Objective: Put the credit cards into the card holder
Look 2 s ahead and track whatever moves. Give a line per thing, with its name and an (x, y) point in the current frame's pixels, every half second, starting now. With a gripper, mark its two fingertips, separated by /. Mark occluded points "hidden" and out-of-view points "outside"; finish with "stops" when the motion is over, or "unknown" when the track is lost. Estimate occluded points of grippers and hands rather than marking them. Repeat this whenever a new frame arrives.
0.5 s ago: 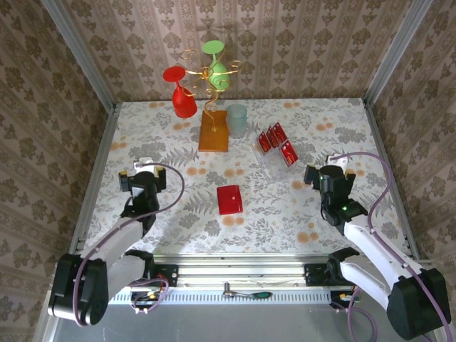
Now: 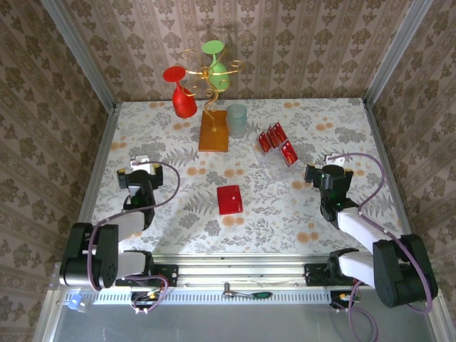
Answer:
robot's left gripper: (126, 169)/(152, 165) (133, 167)/(158, 165) (136, 161)/(160, 161) stops
robot's right gripper: (315, 165)/(341, 169) (309, 159)/(334, 161) (304, 154)/(328, 154) stops

